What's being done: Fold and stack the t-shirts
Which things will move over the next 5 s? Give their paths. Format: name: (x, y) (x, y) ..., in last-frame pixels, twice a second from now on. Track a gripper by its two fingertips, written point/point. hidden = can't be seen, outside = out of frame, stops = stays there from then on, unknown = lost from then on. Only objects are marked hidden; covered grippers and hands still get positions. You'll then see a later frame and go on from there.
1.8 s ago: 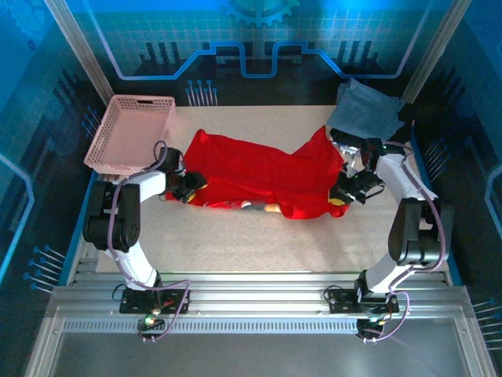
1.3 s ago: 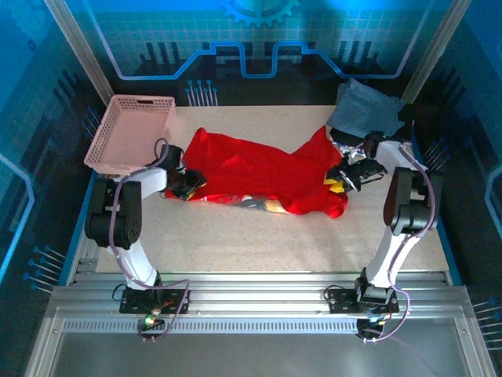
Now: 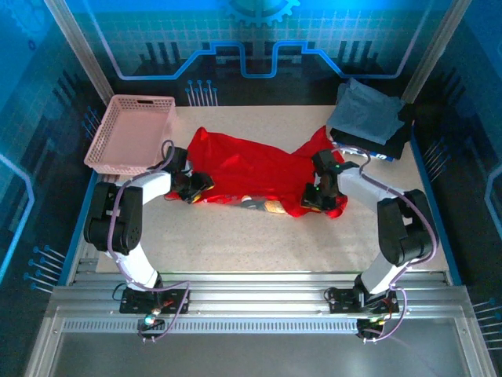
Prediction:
red t-shirt: (265, 172) (266, 172) (266, 173) (266, 174) (266, 175) (266, 175) (266, 175) (266, 175) (267, 178) (272, 184) (274, 186)
robot's left gripper: (201, 195)/(211, 187) (200, 196)/(211, 188) (200, 197)/(211, 189) (200, 197)/(211, 189) (200, 197)/(211, 190) (200, 198)/(211, 190) (200, 198)/(211, 190) (199, 201)/(210, 193) (199, 204)/(210, 196) (187, 179)/(202, 167) (186, 194)/(198, 185)
robot's right gripper: (305, 205)/(312, 207) (306, 194)/(307, 195) (311, 203)/(311, 204) (279, 210)/(289, 212) (300, 212)/(311, 217) (296, 215)/(305, 224) (295, 215)/(302, 223) (304, 213)/(304, 213) (345, 214)/(345, 214) (364, 223)/(365, 223) (364, 222)/(364, 223)

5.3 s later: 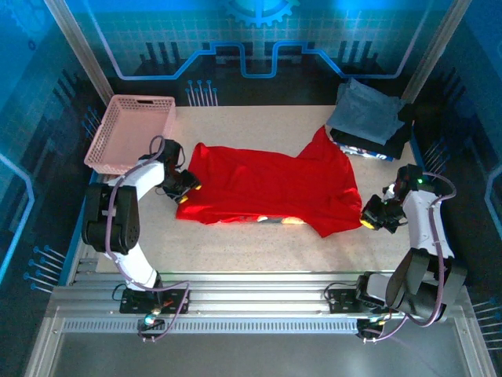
red t-shirt: (274, 186) (274, 186) (274, 186) (273, 187) (272, 188) (271, 188) (271, 188) (271, 192) (271, 196) stops
robot's left gripper: (187, 197)/(197, 188) (189, 194)/(197, 186) (190, 185)/(191, 185) (183, 193)/(183, 193) (167, 208)/(168, 208) (160, 220)/(160, 220) (157, 225)/(157, 224) (158, 220)/(158, 220) (168, 202)/(168, 202) (177, 198)/(177, 198) (177, 188)/(192, 179)
robot's right gripper: (363, 222)/(363, 222) (362, 220)/(362, 221) (361, 215)/(362, 215) (362, 213)/(362, 213) (372, 202)/(373, 203) (370, 207)/(370, 207) (367, 201)/(367, 202) (366, 204)/(367, 205) (357, 200)/(357, 200) (353, 193)/(354, 193) (333, 173)/(338, 176)

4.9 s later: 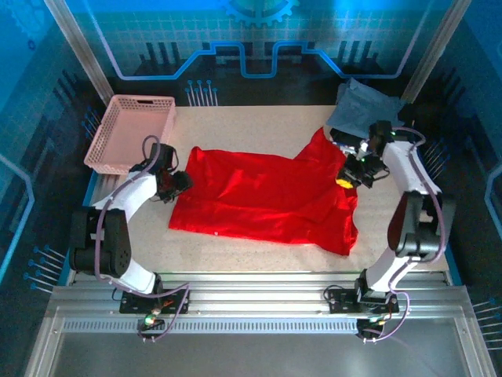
robot's left gripper: (174, 194)/(188, 186) (187, 216)/(200, 205) (197, 220)/(205, 213) (192, 218)/(198, 212) (191, 218)/(202, 209) (196, 194)/(209, 182) (186, 187)/(204, 177) (179, 191)/(198, 181) (179, 198)/(198, 189) (180, 210)/(198, 200) (186, 211)/(201, 201)
robot's right gripper: (338, 182)/(340, 184) (335, 185)/(349, 194) (335, 245)/(347, 255) (348, 237)/(349, 238) (348, 239)/(357, 245) (319, 208)/(333, 216) (308, 212)/(320, 220) (311, 205)/(312, 205) (302, 189)/(303, 189) (289, 187)/(298, 189) (310, 179)/(325, 185)

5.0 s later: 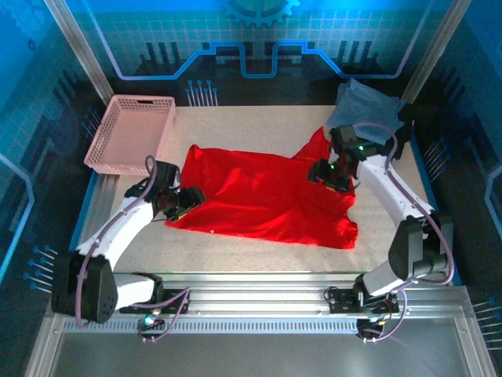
red t-shirt: (267, 196) (267, 197) (264, 204) stops
robot's left gripper: (186, 211)/(202, 201) (195, 224)/(200, 220) (187, 247)/(195, 239) (179, 174)/(194, 159) (177, 170)/(190, 161) (175, 169)/(188, 161) (176, 167)/(185, 162) (180, 170)/(185, 167) (178, 169)/(179, 168) (176, 160)/(179, 159) (171, 143)/(183, 137)
robot's right gripper: (311, 180)/(326, 186) (327, 231)/(333, 234) (332, 239)/(341, 243) (313, 169)/(326, 177) (294, 146)/(306, 151) (296, 155)/(308, 160) (299, 157)/(311, 163) (291, 169)/(303, 175) (299, 192)/(311, 196) (306, 194)/(318, 199) (304, 193)/(318, 198)

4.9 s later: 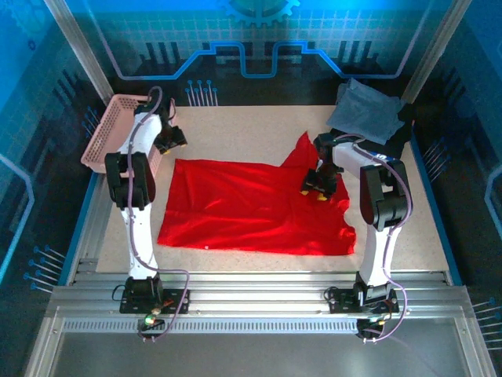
pink plastic basket: (129, 135) (129, 135) (129, 134) (134, 129) (138, 124) (140, 130) (140, 134) stops
robot's left gripper: (169, 151)/(181, 146) (178, 151)/(188, 144) (178, 159)/(186, 150) (175, 162)/(183, 154) (183, 164)/(188, 159) (183, 163)/(184, 163) (178, 153)/(179, 153) (179, 153)/(179, 152) (183, 151)/(183, 151) (186, 152)/(186, 151) (187, 153)/(187, 152)
robot's right gripper: (305, 194)/(318, 199) (301, 181)/(317, 186) (301, 176)/(317, 180) (302, 175)/(318, 179) (308, 172)/(324, 177) (315, 163)/(330, 169) (314, 158)/(329, 164) (317, 150)/(331, 156) (306, 131)/(319, 135) (300, 134)/(310, 139) (300, 132)/(308, 137)

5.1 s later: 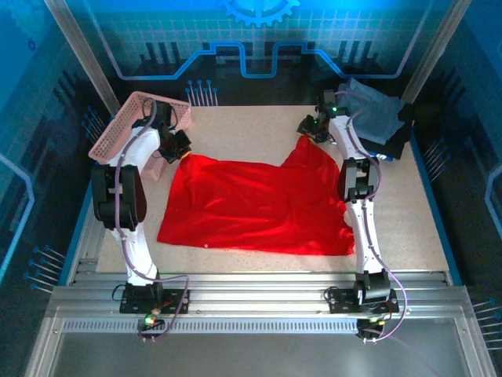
red t-shirt: (260, 203) (260, 203) (261, 201) (261, 198) (260, 199) (259, 205) (258, 210) stops
robot's left gripper: (187, 153)/(187, 153) (187, 153)/(187, 153) (184, 152)/(184, 152) (183, 150)/(183, 150) (171, 159)/(171, 159) (170, 159)/(170, 158) (167, 168)/(168, 168) (166, 182)/(166, 182) (163, 203)/(167, 200) (181, 195)/(193, 186) (261, 197)/(268, 191)
robot's right gripper: (299, 133)/(307, 137) (303, 132)/(304, 132) (317, 106)/(318, 106) (317, 123)/(317, 123) (326, 138)/(327, 138) (332, 160)/(333, 160) (332, 180)/(333, 180) (334, 198)/(334, 199) (332, 216)/(333, 216) (333, 233)/(334, 233) (332, 230)/(333, 230)

